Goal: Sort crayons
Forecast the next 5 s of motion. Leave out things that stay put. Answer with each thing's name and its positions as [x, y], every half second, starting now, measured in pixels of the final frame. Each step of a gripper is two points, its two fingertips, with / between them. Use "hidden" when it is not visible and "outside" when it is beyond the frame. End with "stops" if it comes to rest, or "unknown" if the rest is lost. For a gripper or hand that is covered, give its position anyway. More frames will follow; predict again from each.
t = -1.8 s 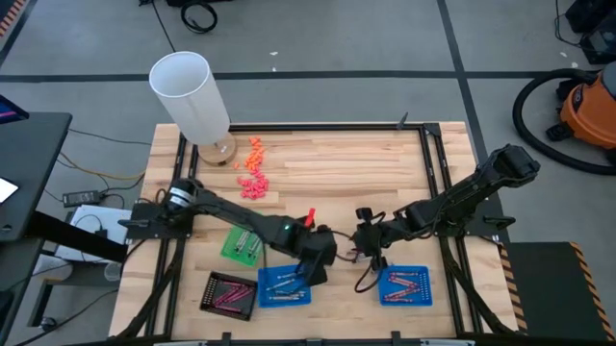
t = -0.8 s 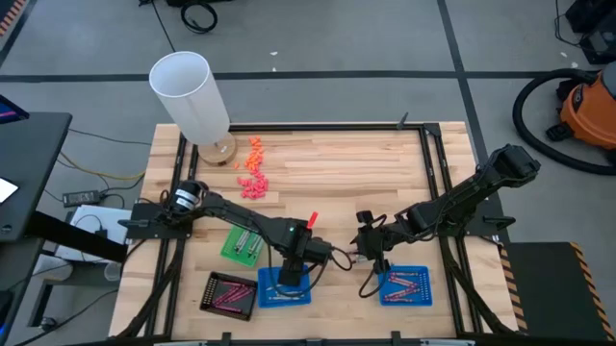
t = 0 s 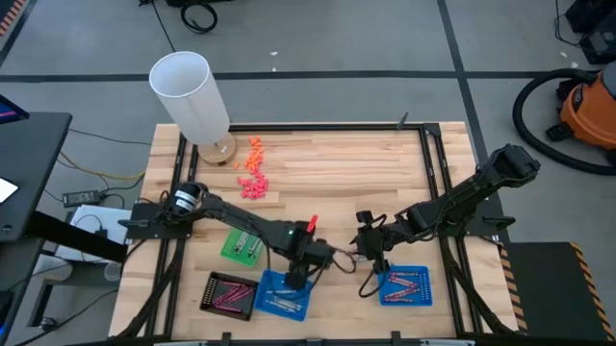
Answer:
robot's left gripper: [307, 254]/[305, 264] [301, 251]/[300, 260] [299, 255]/[299, 260] [299, 257]/[299, 257] [306, 253]/[306, 254] [311, 247]/[310, 247] [316, 246]/[316, 246] [321, 245]/[321, 246] [323, 239]/[323, 240] [347, 245]/[348, 247] [357, 243]/[358, 246]
robot's right gripper: [353, 253]/[351, 245] [353, 253]/[351, 245] [353, 255]/[351, 246] [353, 255]/[351, 246] [353, 253]/[350, 245] [358, 245]/[356, 236] [363, 240]/[362, 231] [364, 239]/[363, 230] [366, 249]/[364, 239] [370, 241]/[369, 232] [371, 241]/[370, 232]

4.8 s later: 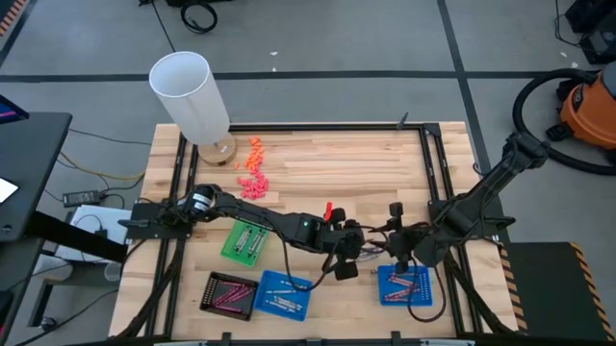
red crayon: [364, 252] [369, 254] [373, 256] [378, 258] [383, 247] [387, 236] [392, 226] [394, 213] [388, 206] [392, 208] [395, 208]
robot's left gripper: [356, 244]/[356, 246] [367, 248]/[367, 251] [376, 259]/[377, 261] [374, 254]/[374, 257] [388, 258]/[388, 261] [396, 251]/[396, 254] [393, 223]/[394, 226] [390, 210]/[392, 212] [384, 203]/[385, 205] [388, 203]/[390, 205] [394, 205]/[395, 207]
robot's right gripper: [370, 242]/[369, 233] [374, 232]/[374, 223] [377, 222]/[378, 212] [378, 233]/[378, 223] [384, 237]/[384, 226] [390, 237]/[390, 226] [396, 208]/[399, 197] [396, 207]/[399, 197] [399, 202]/[403, 192] [396, 214]/[399, 203] [394, 213]/[396, 203]

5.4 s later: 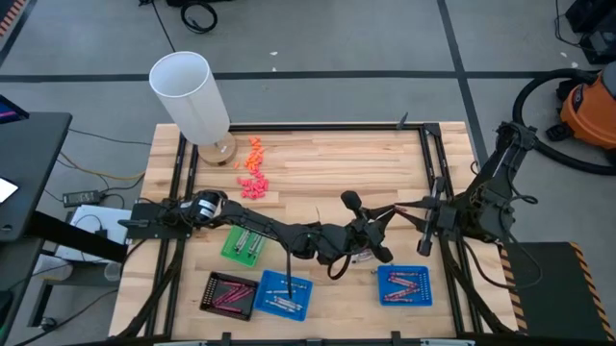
red crayon: [398, 209] [398, 209] [397, 224] hidden hidden hidden hidden [398, 284] stops
robot's left gripper: [394, 206]/[396, 208] [391, 203]/[395, 210] [383, 232]/[388, 244] [367, 250]/[367, 262] [357, 257]/[358, 269] [356, 252]/[358, 264] [357, 253]/[359, 264] [356, 250]/[358, 261] [349, 243]/[351, 253] [349, 246]/[350, 253] [349, 251]/[349, 252]
robot's right gripper: [393, 209]/[394, 204] [393, 209]/[394, 206] [392, 215]/[392, 213] [390, 250]/[389, 248] [396, 281]/[395, 279] [403, 286]/[402, 284] [404, 285]/[403, 282] [404, 283]/[402, 278] [402, 277]/[400, 272] stops

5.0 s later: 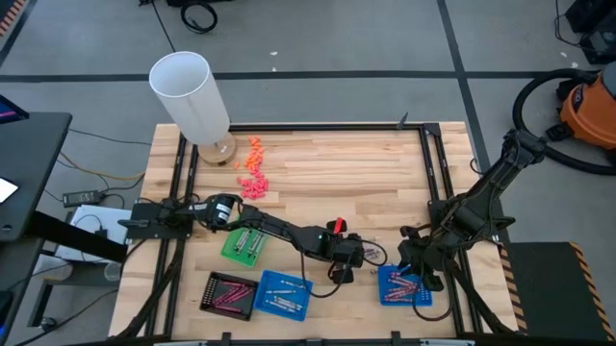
magenta crayon: [366, 251] hidden hidden hidden hidden hidden hidden hidden [249, 301] [241, 293] [234, 287]
light blue crayon: [368, 254] [367, 253] [367, 232] stops
robot's left gripper: [349, 251]/[349, 252] [343, 245]/[344, 246] [326, 255]/[326, 256] [313, 265]/[313, 266] [292, 278]/[292, 280] [270, 290]/[270, 292] [244, 299]/[245, 301] [243, 305]/[243, 307] [240, 307]/[241, 309] [226, 293]/[226, 295] [213, 292]/[214, 294]
robot's right gripper: [401, 276]/[399, 271] [390, 253]/[390, 247] [383, 238]/[383, 233] [375, 237]/[375, 232] [374, 238]/[374, 233] [374, 238]/[374, 233] [369, 235]/[369, 230] [366, 231]/[366, 226] stops

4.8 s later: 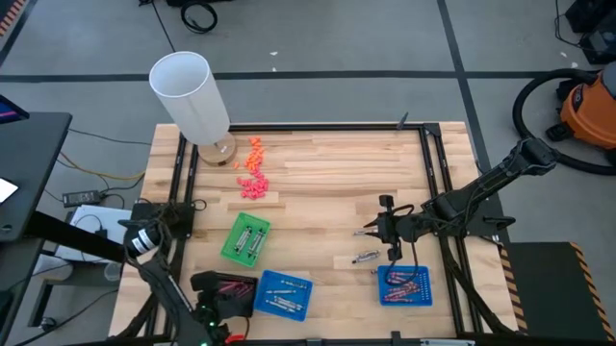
light blue crayon: [366, 232] [366, 232] [366, 232] [366, 232] [366, 232] [366, 232] [366, 232] [365, 231] [365, 230] [363, 230] [354, 236]
robot's left gripper: [216, 291]/[216, 293] [219, 288]/[219, 291] [224, 285]/[226, 294] [232, 286]/[234, 295] [237, 280]/[240, 290] [248, 273]/[254, 288] [292, 258]/[297, 272] [330, 248]/[333, 262] [329, 244]/[332, 258] [326, 236]/[330, 249] [334, 231]/[337, 249]
robot's right gripper: [365, 233]/[365, 228] [364, 233]/[364, 228] [367, 237]/[366, 232] [368, 234]/[367, 229] [370, 233]/[369, 225] [370, 232]/[369, 223] [367, 234]/[366, 226] [368, 232]/[368, 228] [368, 231]/[368, 230] [362, 230]/[362, 229] [355, 238]/[354, 237]

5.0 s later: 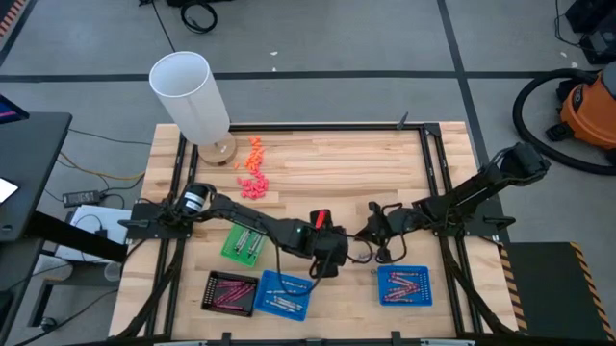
robot's left gripper: [334, 231]/[337, 249] [343, 233]/[345, 249] [344, 237]/[346, 248] [347, 237]/[348, 246] [347, 236]/[348, 245] [346, 239]/[346, 240] [328, 253]/[328, 254] [287, 285]/[288, 287] [277, 296]/[277, 298] [274, 289]/[274, 297] [286, 283]/[288, 295]

